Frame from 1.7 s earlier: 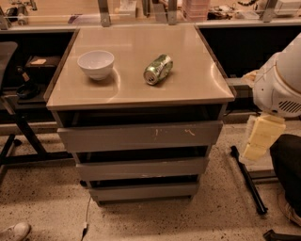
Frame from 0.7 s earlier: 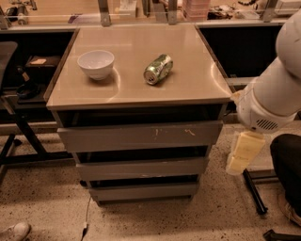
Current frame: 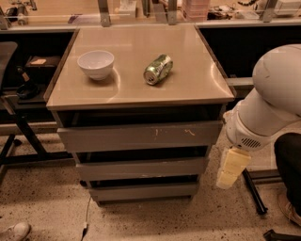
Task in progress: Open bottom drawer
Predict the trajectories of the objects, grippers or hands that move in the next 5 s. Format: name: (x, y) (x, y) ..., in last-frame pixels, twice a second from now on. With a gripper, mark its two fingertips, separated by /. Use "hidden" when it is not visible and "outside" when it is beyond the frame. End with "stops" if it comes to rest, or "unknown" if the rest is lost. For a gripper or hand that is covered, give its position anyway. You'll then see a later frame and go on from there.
robot gripper with yellow fingers: (222, 186)/(224, 116) (201, 210)/(207, 148) (190, 221)/(198, 163) (184, 224)/(193, 171) (176, 224)/(186, 177) (174, 224)/(183, 179) (171, 224)/(180, 182) (165, 222)/(174, 184) (160, 221)/(170, 185) (160, 219)/(171, 185) (159, 216)/(171, 184)

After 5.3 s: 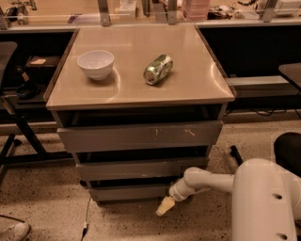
robot gripper with yellow fingers: (159, 214)/(171, 184) (158, 211)/(171, 182) (158, 209)/(172, 180) (157, 208)/(171, 180) (157, 207)/(170, 180) (159, 201)/(167, 187) (162, 197)/(164, 193) (161, 201)/(164, 196) stops

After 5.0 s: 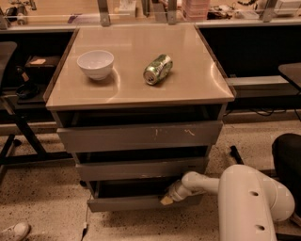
gray wooden drawer: (144, 194) (145, 195) (145, 196) (145, 197) (145, 198) (145, 200) (146, 203) (146, 204) stops
robot gripper with yellow fingers: (162, 202)/(165, 198) (163, 204)/(165, 200) (163, 207)/(166, 202) (163, 208)/(166, 204) (163, 209)/(166, 205) (164, 215)/(167, 210) (165, 221)/(168, 215) (165, 222)/(168, 217) (166, 224)/(169, 218) stops

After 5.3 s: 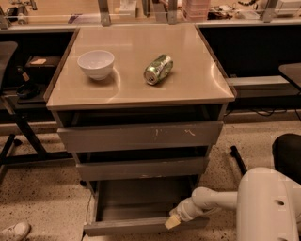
gray wooden drawer: (146, 206) (146, 207) (146, 207) (147, 208) (147, 210) (147, 212) stops
robot gripper with yellow fingers: (166, 227)/(169, 221) (168, 227)/(170, 222) (169, 229)/(171, 223) (169, 230)/(171, 225) (170, 233)/(172, 228) (170, 237)/(173, 232) (172, 239)/(174, 234) (172, 238)/(174, 233) (173, 236)/(175, 231) (176, 232)/(178, 228) (176, 218)/(178, 215)

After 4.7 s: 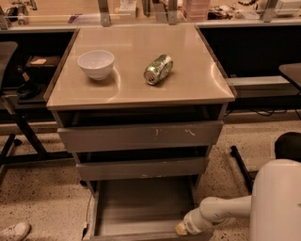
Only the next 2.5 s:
robot gripper with yellow fingers: (176, 231)/(178, 226) (177, 214)/(179, 210) (180, 200)/(182, 196) (182, 201)/(184, 197) (181, 204)/(182, 201) (178, 207)/(180, 205)

